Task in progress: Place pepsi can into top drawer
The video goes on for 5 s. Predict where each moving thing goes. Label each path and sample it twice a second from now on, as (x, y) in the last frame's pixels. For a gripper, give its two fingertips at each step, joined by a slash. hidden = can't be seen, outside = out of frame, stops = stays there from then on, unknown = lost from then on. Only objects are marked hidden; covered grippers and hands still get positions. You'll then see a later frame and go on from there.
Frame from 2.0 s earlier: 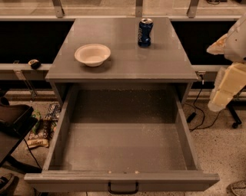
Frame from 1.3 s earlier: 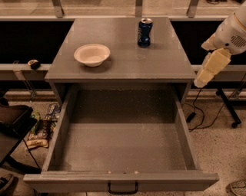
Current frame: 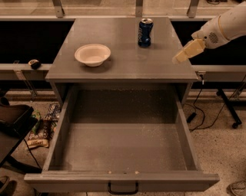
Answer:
blue pepsi can: (145, 33) (145, 33) (145, 33) (145, 33) (145, 33) (145, 33) (146, 32) (147, 31) (147, 31) (148, 29) (158, 21)
robot gripper with yellow fingers: (175, 61)/(193, 36) (161, 58)/(176, 35) (153, 54)/(169, 31) (149, 47)/(167, 27) (142, 40)/(164, 24) (136, 37)/(161, 23) (136, 36)/(158, 24) (137, 33)/(154, 25) (137, 32)/(153, 25) (138, 31)/(153, 23) (148, 23)/(164, 15)

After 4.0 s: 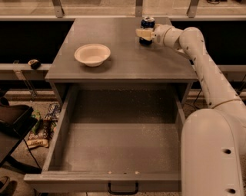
blue pepsi can: (147, 31) (148, 29) (158, 21) (193, 7) (210, 12) (215, 31) (193, 55) (156, 81) (130, 100) (112, 114) (105, 121)
robot gripper with yellow fingers: (137, 32)/(153, 25) (138, 31)/(153, 23) (148, 23)/(164, 15) (180, 7)/(200, 4) (194, 11)/(220, 2) (196, 33)/(225, 21) (175, 59)/(201, 46) (141, 85)/(163, 72) (117, 105)/(135, 90) (101, 120)/(116, 103) (95, 127)/(108, 110)

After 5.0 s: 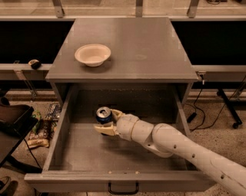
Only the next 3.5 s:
robot gripper with yellow fingers: (95, 127)/(108, 110) (95, 127)/(108, 110) (93, 132)/(113, 106) (92, 138)/(118, 102) (93, 140)/(118, 103) (99, 139)/(123, 100) (113, 129)/(135, 90) (122, 123)/(143, 83)

